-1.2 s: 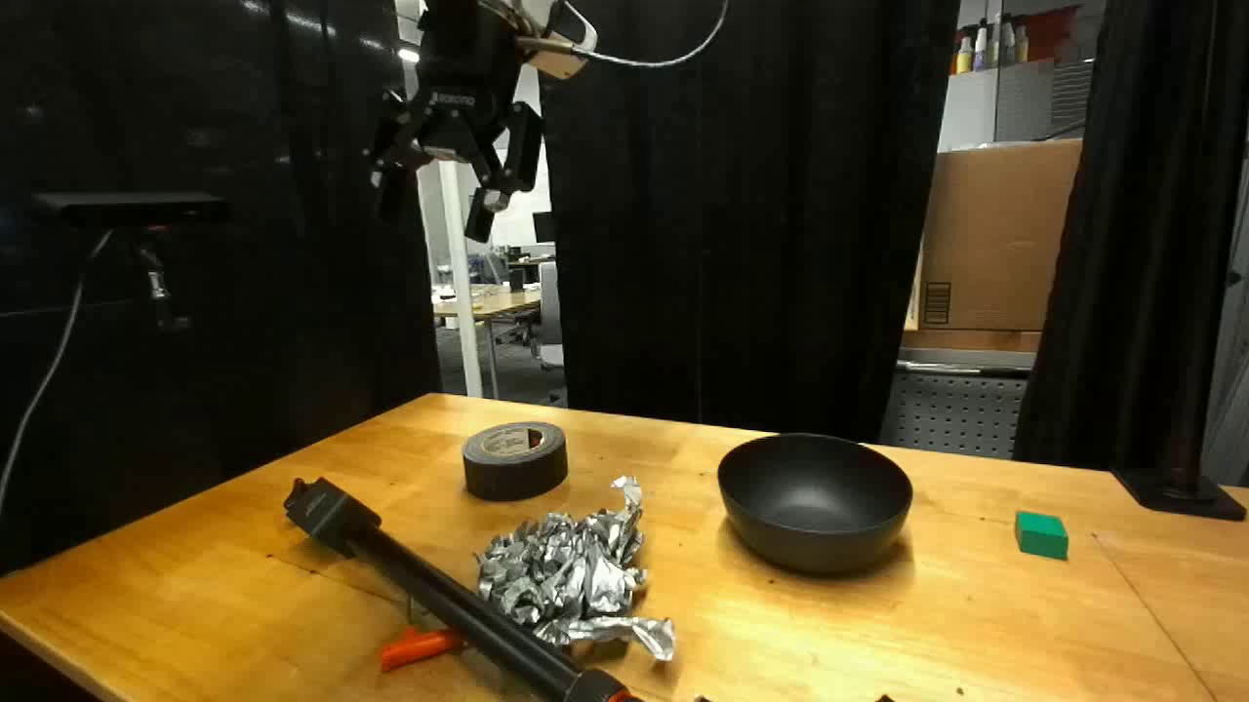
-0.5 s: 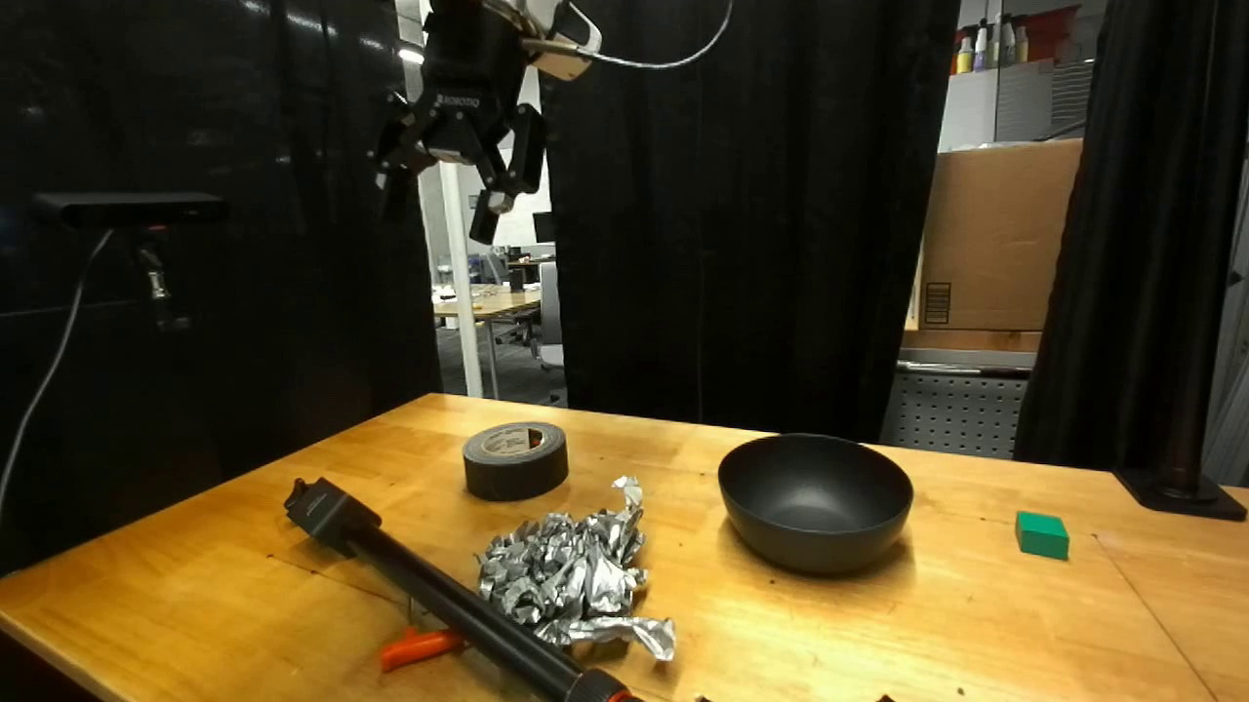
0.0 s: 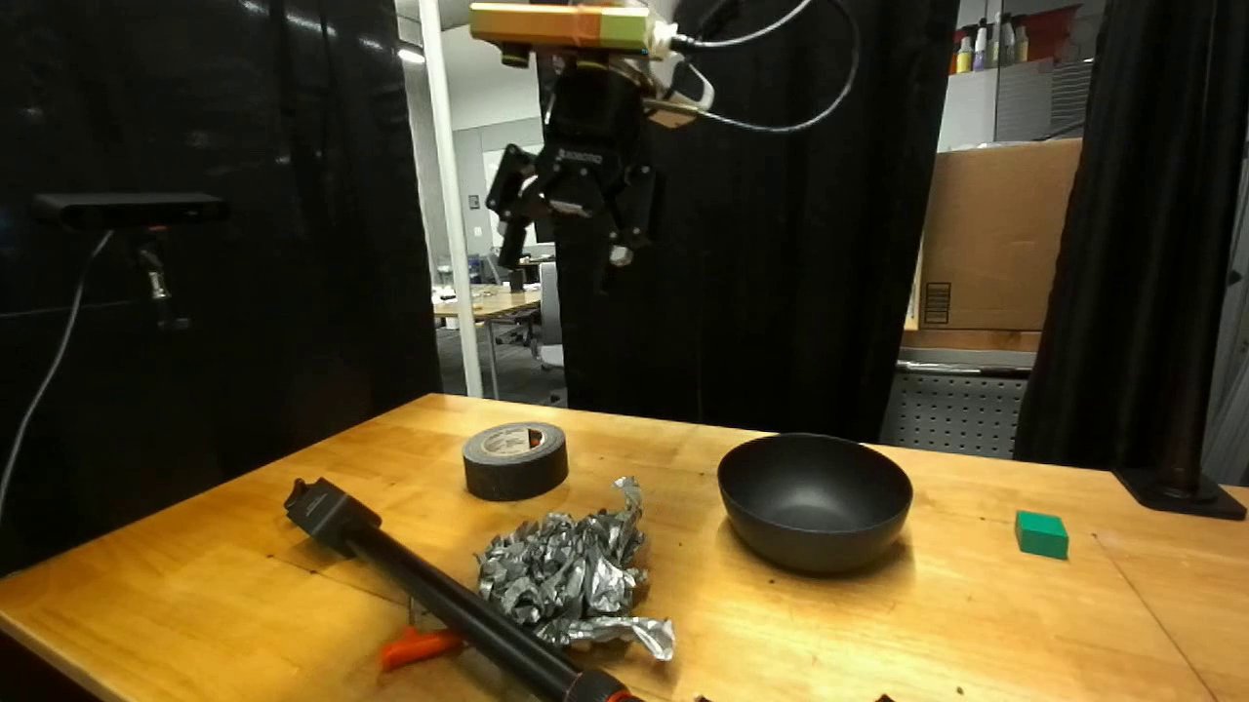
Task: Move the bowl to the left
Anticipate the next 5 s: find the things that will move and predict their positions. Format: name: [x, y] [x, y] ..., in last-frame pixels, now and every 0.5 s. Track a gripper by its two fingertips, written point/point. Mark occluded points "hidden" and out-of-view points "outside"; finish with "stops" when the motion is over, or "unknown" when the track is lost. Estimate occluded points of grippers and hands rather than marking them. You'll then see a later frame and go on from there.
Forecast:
black bowl: [814, 503] [814, 503] [814, 503] [814, 503] [814, 503] [814, 503] [810, 504] [777, 508] [733, 496] [707, 485] [666, 473]
gripper: [598, 292]/[511, 271] [689, 325]/[606, 303] [758, 362]/[673, 336] [775, 425]/[691, 392] [736, 459]/[658, 424] [729, 483]/[657, 439] [734, 508]/[662, 460] [694, 501]/[658, 476] [657, 462]/[652, 459] [638, 452]/[633, 450] [591, 438]/[586, 436]

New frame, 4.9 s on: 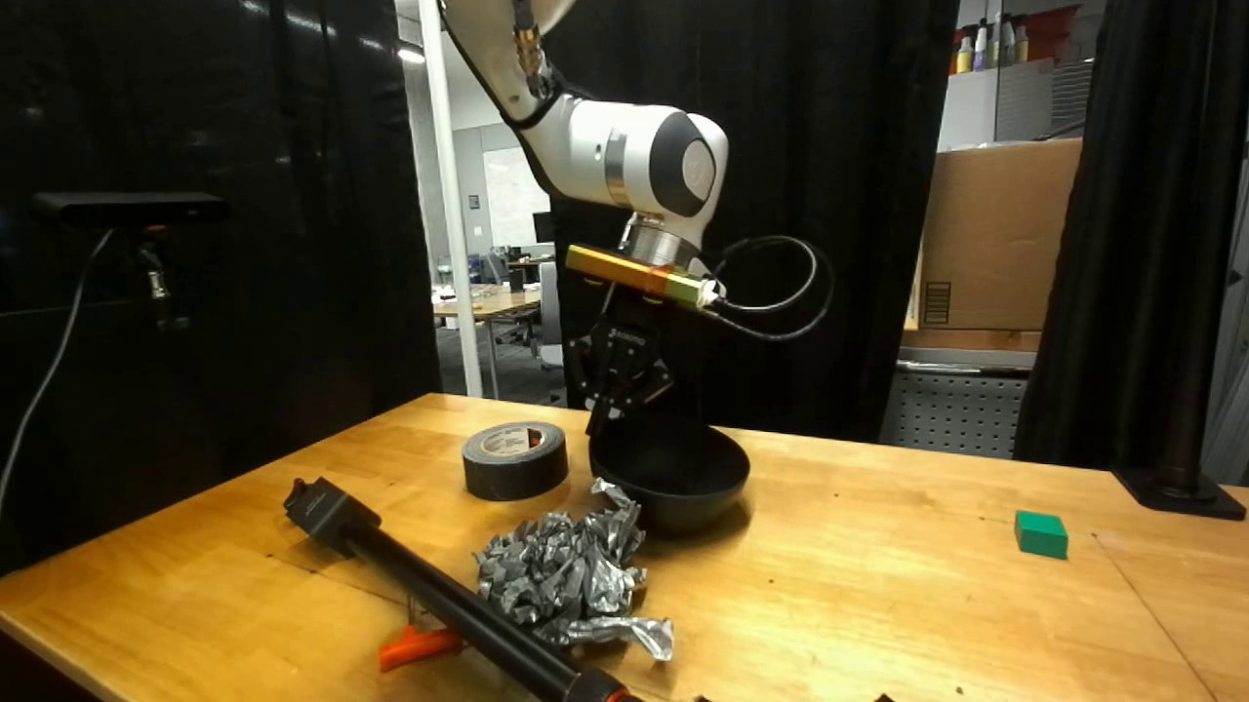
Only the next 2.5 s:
black bowl: [669, 474] [642, 470] [632, 467] stops
gripper: [598, 439]/[594, 438] [570, 442]/[565, 440] [567, 446]/[554, 443] stops

